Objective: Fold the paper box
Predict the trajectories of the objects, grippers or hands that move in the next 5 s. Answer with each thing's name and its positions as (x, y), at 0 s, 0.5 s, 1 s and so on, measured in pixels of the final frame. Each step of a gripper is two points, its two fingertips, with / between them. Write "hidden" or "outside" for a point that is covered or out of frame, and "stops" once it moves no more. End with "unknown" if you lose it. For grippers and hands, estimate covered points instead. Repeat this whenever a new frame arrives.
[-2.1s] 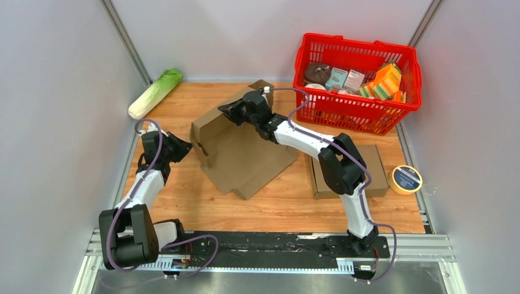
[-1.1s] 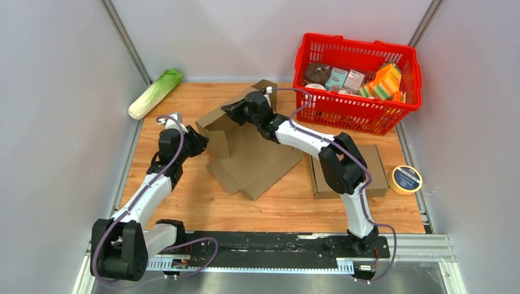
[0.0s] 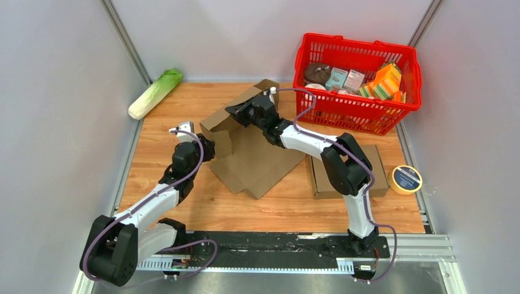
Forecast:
brown cardboard box with flaps: (251, 143) (251, 143) (252, 142) (253, 141) (253, 141) (256, 141) (258, 144) (258, 147) (254, 151) (244, 157) (241, 165)
robot's left gripper: (207, 142)/(213, 141) (204, 147)/(210, 146) (204, 144)/(211, 143) (208, 139)/(217, 138) (209, 138)/(219, 139) (209, 132)/(219, 131) (204, 127)/(206, 127) (203, 129)/(204, 129) (204, 130)/(204, 130) (198, 129)/(198, 129) (198, 130)/(198, 130)
robot's right gripper: (227, 109)/(227, 109) (228, 109)/(228, 109) (228, 110)/(228, 110) (230, 109)/(230, 109) (229, 110)/(229, 110) (231, 109)/(231, 109) (230, 111)/(230, 111) (230, 114)/(230, 114) (232, 116)/(236, 128) (265, 132)/(282, 132) (274, 134)/(293, 130)

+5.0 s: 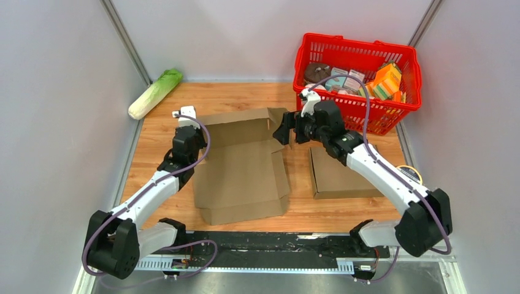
robot's left gripper: (198, 130)/(198, 130) (199, 131)/(199, 131) (198, 131)/(198, 131) (196, 131)/(196, 131) (193, 135)/(193, 135) (190, 135)/(190, 135) (190, 137)/(190, 137) (189, 137)/(189, 137) (186, 133)/(186, 133) (190, 131)/(190, 131) (192, 136)/(192, 136)
robot's right gripper: (274, 134)/(293, 130) (258, 107)/(278, 109) (258, 113)/(258, 113) (265, 136)/(286, 132) (281, 134)/(282, 134) (282, 134)/(282, 134) (281, 135)/(281, 135) (257, 143)/(258, 142) (266, 149)/(284, 142) (277, 152)/(278, 152) (281, 159)/(283, 159)

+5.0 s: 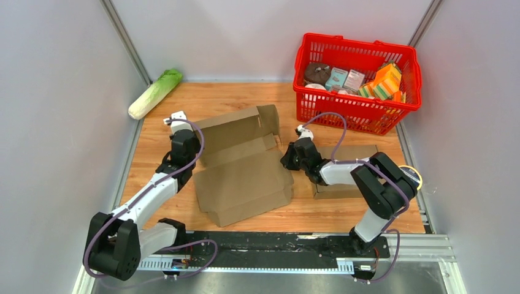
robot's right gripper: (281, 160)/(283, 160) (276, 143)/(293, 139) (279, 134)/(281, 133) (268, 143)/(268, 143) (254, 159)/(266, 153) (288, 127)/(301, 117) (277, 145)/(284, 129) (264, 142)/(267, 135) (255, 140)/(265, 128) (257, 123)/(262, 120) (257, 120)/(261, 119)

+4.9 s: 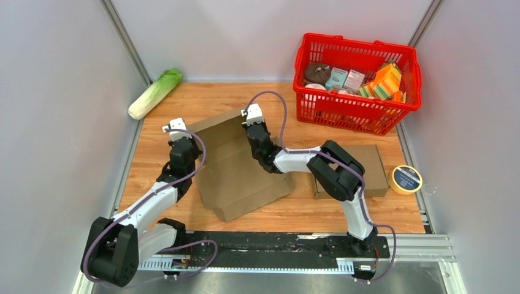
brown cardboard box with flaps: (239, 164) (243, 169) (240, 170) (238, 169) (235, 168) (231, 161) (229, 157) (227, 153) (227, 152) (228, 146) (222, 159)
robot's left gripper: (190, 138)/(190, 138) (196, 138)/(196, 138) (190, 140)/(190, 140) (187, 141)/(187, 141) (178, 150)/(193, 143) (185, 154)/(198, 152) (208, 153)/(220, 156) (255, 173)/(260, 190) (257, 173)/(259, 183) (260, 150)/(260, 150) (233, 121)/(233, 121)
robot's right gripper: (257, 118)/(258, 118) (262, 133)/(279, 125) (262, 138)/(280, 131) (280, 179)/(299, 176) (285, 188)/(285, 188) (279, 176)/(279, 176) (280, 176)/(280, 176) (276, 169)/(276, 169) (275, 169)/(276, 169) (301, 132)/(322, 133) (268, 176)/(286, 165)

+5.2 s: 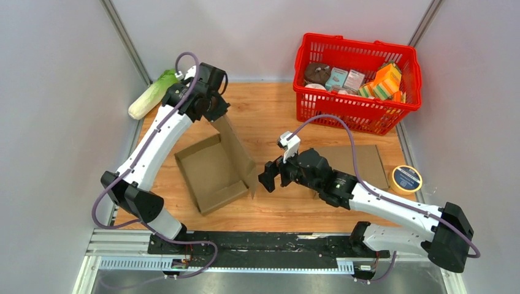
brown cardboard box with flaps: (219, 166) (218, 161) (221, 160) (225, 154) (227, 147) (227, 140) (227, 137) (232, 144) (232, 145) (226, 141) (227, 141)
robot's left gripper: (223, 112)/(223, 112) (206, 104)/(206, 104) (206, 108)/(206, 108) (202, 115)/(208, 102) (189, 136)/(206, 132) (184, 161)/(200, 158) (191, 166)/(203, 163) (200, 171)/(203, 171) stops
robot's right gripper: (257, 177)/(275, 162) (257, 166)/(277, 154) (263, 161)/(284, 149) (265, 152)/(268, 149) (265, 134)/(267, 132) (268, 131)/(269, 129) (266, 134)/(273, 127) (280, 148)/(302, 147) (260, 166)/(275, 162) (267, 162)/(268, 162) (264, 156)/(272, 154)

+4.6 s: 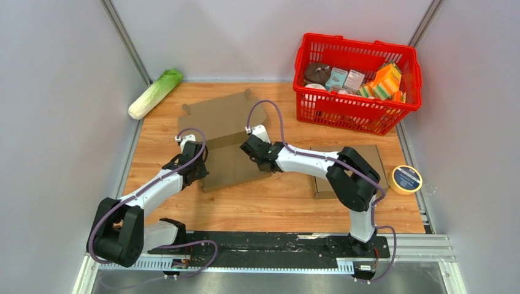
brown cardboard box with flaps: (226, 141) (228, 141) (229, 142) (230, 144) (230, 145) (230, 145) (230, 145) (230, 145) (232, 142) (236, 138) (239, 140)
robot's left gripper: (200, 172)/(200, 172) (200, 171)/(200, 171) (201, 172)/(201, 172) (201, 174)/(201, 174) (192, 163)/(206, 158) (176, 129)/(187, 119) (178, 100)/(187, 95) (188, 110)/(193, 107) (194, 108)/(194, 108) (193, 85)/(193, 85) (195, 98)/(195, 98)
robot's right gripper: (266, 162)/(271, 161) (261, 154)/(269, 152) (267, 155)/(267, 154) (267, 160)/(273, 157) (260, 150)/(277, 145) (252, 147)/(271, 142) (257, 139)/(275, 135) (259, 137)/(277, 133) (259, 136)/(277, 134) (267, 99)/(284, 101) (256, 93)/(279, 85)

